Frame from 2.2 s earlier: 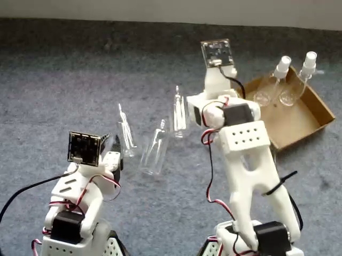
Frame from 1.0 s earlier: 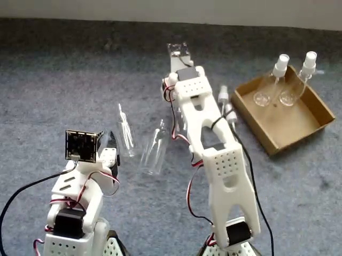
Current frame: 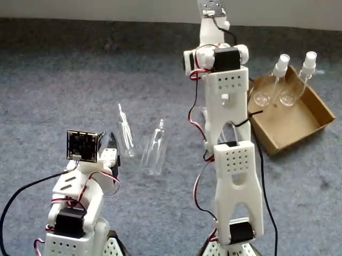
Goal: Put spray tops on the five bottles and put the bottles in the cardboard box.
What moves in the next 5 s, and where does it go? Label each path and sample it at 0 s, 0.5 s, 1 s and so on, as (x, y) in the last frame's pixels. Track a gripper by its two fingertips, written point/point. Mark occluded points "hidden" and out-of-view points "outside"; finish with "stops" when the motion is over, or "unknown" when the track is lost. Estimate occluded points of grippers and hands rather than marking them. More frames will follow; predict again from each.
clear plastic bottle: hidden (220, 57) (229, 66) (234, 94) (239, 122) (248, 135) (257, 149) (263, 160) (263, 167) stops
left gripper: (105, 131)/(112, 132) (107, 132)/(114, 132) (109, 132)/(116, 133) (109, 132)/(116, 133) (110, 132)/(117, 133) (115, 132)/(122, 133) (121, 132)/(128, 134) (123, 130)/(130, 131) (120, 123)/(128, 124) (140, 115)/(147, 119) (163, 115)/(171, 119)
right gripper: (196, 66)/(217, 64) (209, 48)/(233, 48) (215, 44)/(244, 47) (219, 69)/(250, 71) (224, 96)/(255, 99) (235, 113)/(265, 117) (246, 130)/(274, 136) (254, 143)/(280, 151) (257, 151)/(282, 159) stops

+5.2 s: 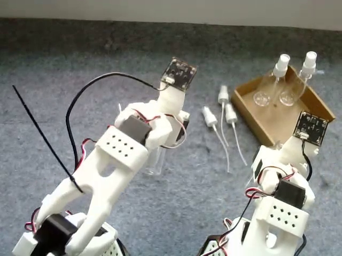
clear plastic bottle: (263, 167) (263, 168) (263, 170) (262, 170) (262, 170) (262, 171) (261, 172) (261, 172) (233, 158) (208, 141) (204, 134)
white spray top with tube: (215, 128) (215, 128) (215, 128) (215, 128) (215, 128) (213, 126) (209, 121) (204, 113) (150, 108) (95, 109) (80, 118)
left gripper: (172, 115)/(181, 119) (185, 114)/(195, 117) (198, 112)/(209, 115) (204, 112)/(216, 114) (201, 115)/(215, 115) (202, 113)/(215, 113) (203, 105)/(214, 105) (200, 95)/(211, 96) (151, 91)/(162, 92) (99, 91)/(110, 94) (86, 99)/(97, 102)
right gripper: (257, 152)/(282, 160) (257, 153)/(281, 161) (256, 154)/(280, 162) (256, 155)/(280, 162) (256, 155)/(280, 162) (256, 155)/(280, 162) (255, 157)/(279, 163) (254, 157)/(278, 164) (221, 141)/(247, 141) (192, 122)/(219, 117) (190, 117)/(214, 112)

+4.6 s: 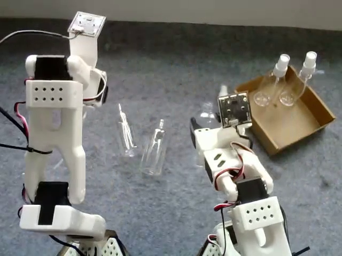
clear plastic bottle: (207, 136) (203, 134) (202, 138) (202, 142) (202, 144) stops
white spray top with tube: (84, 114) (78, 119) (82, 124) (90, 126) (93, 126) (97, 128) (98, 129) (98, 130) stops
left gripper: (89, 94)/(100, 98) (85, 101)/(96, 104) (88, 106)/(99, 109) (93, 111)/(103, 115) (92, 114)/(103, 117) (90, 112)/(106, 115) (91, 113)/(110, 117) (91, 116)/(111, 120) (91, 119)/(111, 123) (90, 121)/(111, 125) (90, 120)/(107, 124)
right gripper: (192, 117)/(217, 113) (190, 117)/(214, 112) (188, 122)/(212, 117) (188, 126)/(211, 120) (188, 128)/(211, 123) stops

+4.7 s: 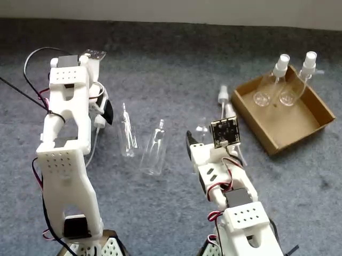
clear plastic bottle: (203, 146) (203, 146) (203, 146) (201, 147) (194, 149) (191, 147) (192, 136) (193, 131) (190, 127) (186, 128) (186, 128)
white spray top with tube: (98, 130) (94, 129) (88, 117) (85, 103) (103, 103) (132, 98) (139, 85) (152, 65) (164, 59) (169, 58) (163, 65)
left gripper: (90, 121)/(111, 125) (90, 119)/(105, 123) (90, 105)/(102, 109) (91, 85)/(103, 89) (106, 82)/(120, 87) (131, 81)/(145, 86) (136, 67)/(154, 70) (142, 46)/(165, 48) (147, 43)/(172, 42) (152, 44)/(178, 42) (145, 52)/(173, 52)
right gripper: (188, 130)/(211, 124) (188, 130)/(211, 124) (188, 130)/(211, 124) (186, 131)/(209, 125) (179, 134)/(202, 127) (177, 132)/(201, 124) (180, 122)/(204, 114) (181, 119)/(206, 110) (177, 118)/(201, 107) (171, 121)/(195, 108) (171, 121)/(195, 108)

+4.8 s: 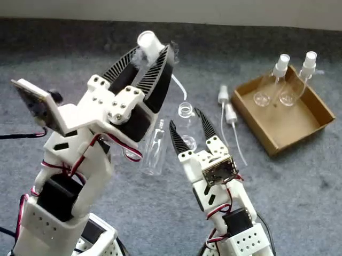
white spray top with tube: (159, 58) (167, 76) (176, 93) (184, 111) (187, 109) (189, 107) (187, 107) (184, 109) (182, 112) stops
left gripper: (141, 45)/(169, 44) (152, 63)/(177, 64) (163, 80)/(185, 84) (175, 97)/(193, 103) (179, 95)/(197, 102) (182, 93)/(199, 101) (180, 94)/(198, 101) (178, 96)/(195, 102) (175, 100)/(194, 108) (175, 103)/(202, 115) (168, 111)/(194, 123)

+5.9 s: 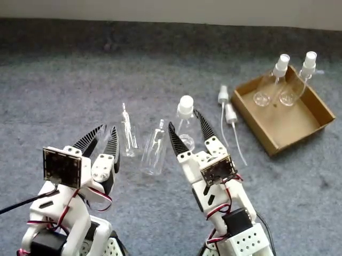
clear plastic bottle: (186, 128) (191, 127) (219, 122) (260, 110) (286, 106) (304, 103) (315, 103) (327, 103) (326, 100) stops
white spray top with tube: (184, 114) (190, 112) (221, 105) (267, 93) (295, 88) (315, 86) (324, 88) (334, 88) (334, 86) stops
left gripper: (104, 125)/(115, 126) (104, 136)/(113, 137) (110, 153)/(119, 155) stops
right gripper: (170, 122)/(194, 109) (175, 120)/(200, 109) (205, 112)/(232, 104) (246, 96)/(280, 94) (275, 90)/(308, 92) (295, 87)/(325, 92) (308, 86)/(333, 95) (320, 83)/(341, 95) (319, 83)/(341, 93) (317, 85)/(340, 93) (316, 86)/(338, 93)

